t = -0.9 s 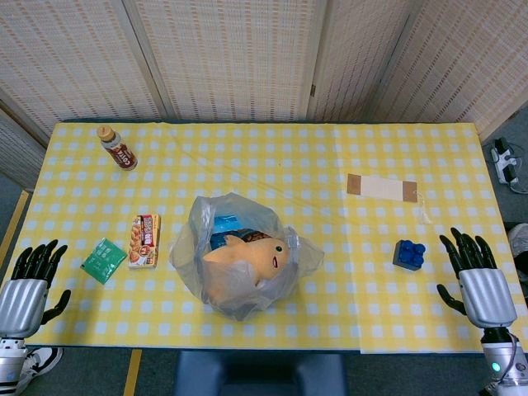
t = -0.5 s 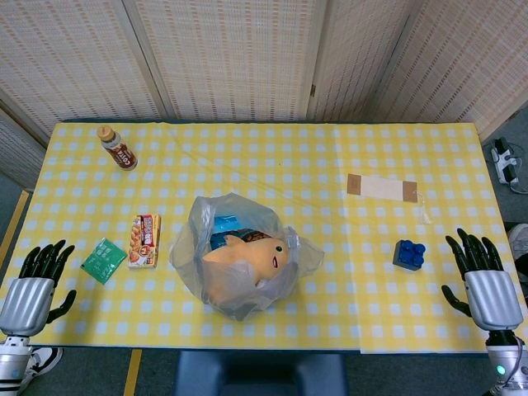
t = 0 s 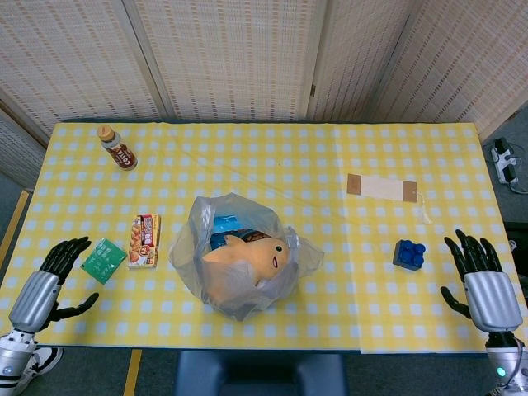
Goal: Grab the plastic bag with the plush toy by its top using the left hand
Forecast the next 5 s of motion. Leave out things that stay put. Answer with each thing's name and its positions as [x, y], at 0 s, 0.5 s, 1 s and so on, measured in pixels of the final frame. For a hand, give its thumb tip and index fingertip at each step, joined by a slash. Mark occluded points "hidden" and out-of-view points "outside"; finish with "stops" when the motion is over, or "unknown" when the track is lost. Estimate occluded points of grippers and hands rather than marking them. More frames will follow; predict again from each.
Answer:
translucent plastic bag with plush toy: [241, 257] [241, 257] [240, 257] [240, 258] [240, 258] [239, 259] [243, 259] [247, 258] [249, 258] stops
left robot hand: [97, 295]/[90, 242] [128, 310]/[132, 232] [145, 317]/[167, 228] [155, 324]/[191, 233] [156, 314]/[198, 224] [161, 313]/[207, 232] [174, 311]/[228, 241] [195, 310]/[249, 250] [220, 316]/[273, 259] [249, 311]/[299, 247] [266, 320]/[318, 250]
right robot hand: [442, 288]/[446, 238] [431, 295]/[428, 246] [429, 298]/[426, 248] [429, 298]/[426, 248] [432, 295]/[429, 246] [432, 295]/[429, 245] [430, 295]/[427, 246] [431, 296]/[427, 246] [431, 297]/[429, 246] [436, 296]/[434, 245] [438, 295]/[437, 244]

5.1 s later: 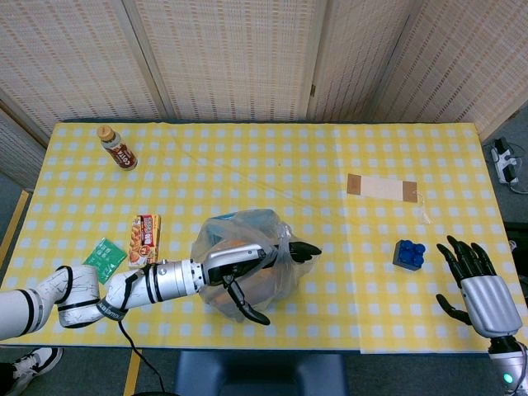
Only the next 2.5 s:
translucent plastic bag with plush toy: [250, 263] [256, 265] [261, 267] [263, 270] [255, 266] [245, 253]
left robot hand: [269, 323]/[321, 252] [287, 312]/[335, 238] [300, 318]/[352, 255] [308, 316]/[350, 283] [299, 279]/[310, 267] [273, 234]/[272, 230]
right robot hand: [438, 295]/[437, 244] [441, 294]/[443, 243] [445, 293]/[448, 242] [447, 293]/[451, 241] [445, 294]/[448, 242] [443, 295]/[444, 244]

